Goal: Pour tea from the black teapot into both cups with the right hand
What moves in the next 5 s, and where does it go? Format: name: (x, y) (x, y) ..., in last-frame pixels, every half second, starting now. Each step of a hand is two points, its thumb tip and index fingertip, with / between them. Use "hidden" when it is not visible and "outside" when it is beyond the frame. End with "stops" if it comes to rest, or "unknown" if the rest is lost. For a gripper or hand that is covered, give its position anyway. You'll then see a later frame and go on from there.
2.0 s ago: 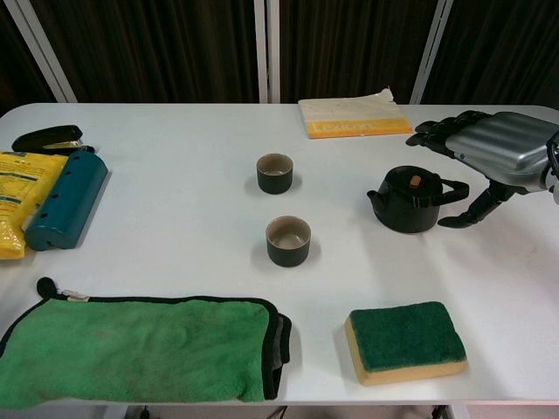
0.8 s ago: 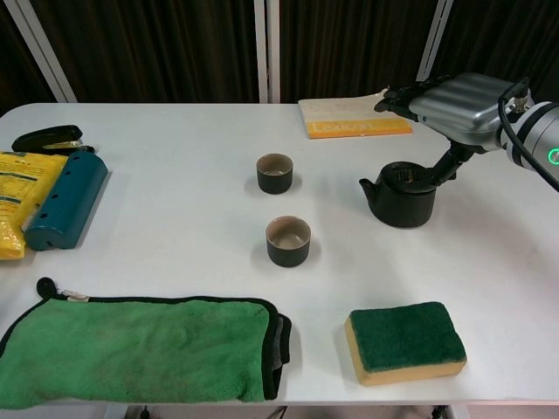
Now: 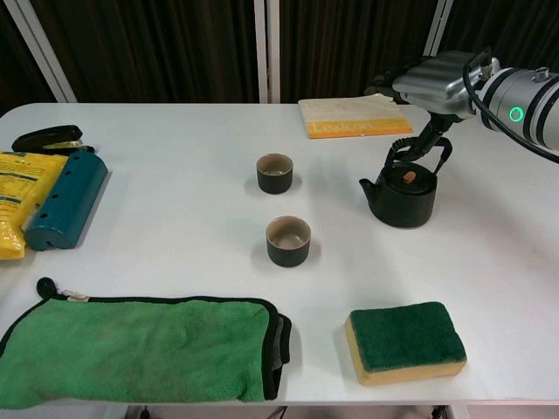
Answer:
five-fingered robot hand: (394, 157)/(365, 93) (390, 155)/(360, 93) (407, 177)/(377, 113) (418, 182)/(388, 117) (415, 180)/(390, 123) (411, 182)/(396, 150) (401, 188)/(387, 167) (398, 188)/(386, 172) (399, 190)/(389, 175) (400, 192)/(402, 176) (401, 194)/(414, 177)

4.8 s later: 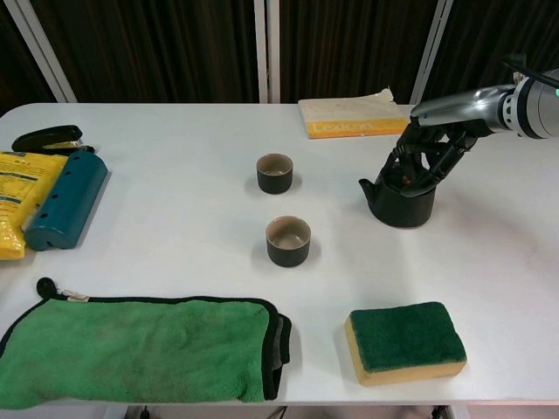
black teapot: (404, 189) (404, 191) (403, 194) (406, 198) (410, 199) (411, 196) (417, 168) (430, 152) (433, 144) (435, 142) (435, 140)
five-fingered robot hand: (401, 193)/(410, 178) (402, 195)/(419, 176) (398, 192)/(420, 170) (395, 187)/(416, 165) (396, 183)/(417, 162) (395, 176)/(420, 155) (397, 152)/(425, 128) (403, 133)/(432, 106) (404, 122)/(435, 100) (408, 118)/(438, 96) (411, 121)/(439, 94)

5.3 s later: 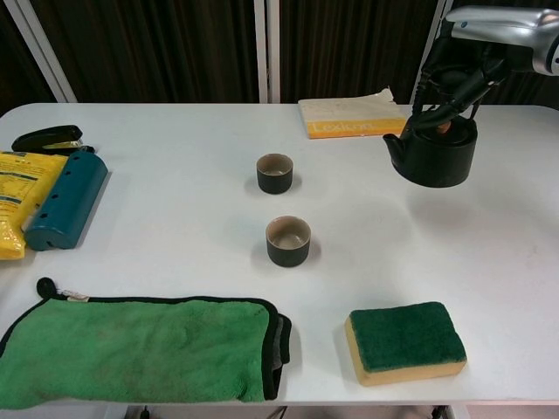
black teapot: (437, 138) (432, 137) (431, 134) (421, 133) (388, 138) (351, 156) (335, 169) (339, 179) (327, 175) (326, 179) (327, 181)
five-fingered robot hand: (413, 125)/(440, 93) (401, 108)/(436, 91) (404, 91)/(433, 88) (393, 91)/(423, 88) (359, 102)/(386, 95) (321, 123)/(347, 114) (301, 143)/(327, 130) (303, 162)/(328, 144) (299, 172)/(315, 152) (295, 178)/(311, 157) (296, 184)/(311, 163)

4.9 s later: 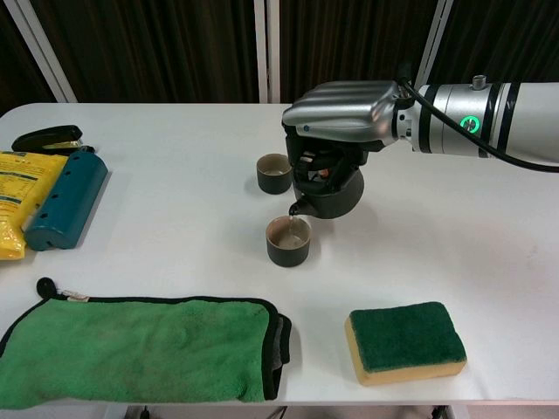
black teapot: (328, 181) (324, 182) (322, 183) (323, 182) (323, 180) (325, 178) (323, 178) (322, 180) (322, 181) (317, 179) (320, 161)
five-fingered robot hand: (297, 183)/(312, 162) (293, 188)/(307, 166) (290, 191)/(305, 168) (291, 191)/(305, 168) (292, 191)/(305, 168) (294, 193)/(306, 171) (293, 193)/(305, 171) (292, 196)/(303, 174) (292, 196)/(303, 175) (286, 185)/(300, 163) (286, 153)/(305, 134)

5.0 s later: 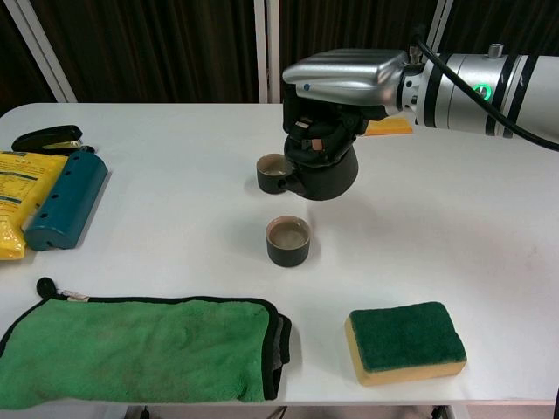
black teapot: (320, 161) (333, 143) (321, 134) (314, 129) (311, 128) (310, 127) (311, 123) (313, 120) stops
five-fingered robot hand: (286, 153)/(305, 134) (300, 128)/(321, 114) (288, 120)/(309, 107) (280, 120)/(300, 106) (275, 125)/(294, 108) (273, 128)/(291, 110) stops

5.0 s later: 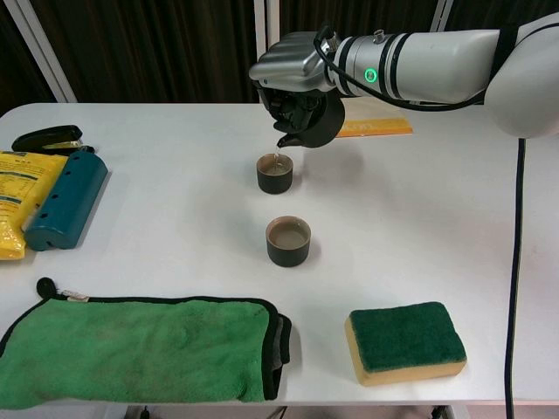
black teapot: (311, 118) (310, 117) (308, 120) (308, 120) (305, 123) (303, 116) (301, 97) (371, 102) (433, 157) (444, 185) (440, 194)
five-fingered robot hand: (274, 126)/(288, 107) (273, 126)/(287, 107) (273, 130)/(285, 111) (271, 131)/(284, 111) (268, 133)/(282, 114) (266, 115)/(284, 99) (266, 82)/(289, 68) (350, 72)/(378, 61) (419, 128)/(449, 120) (432, 159)/(463, 151) (428, 169)/(459, 161)

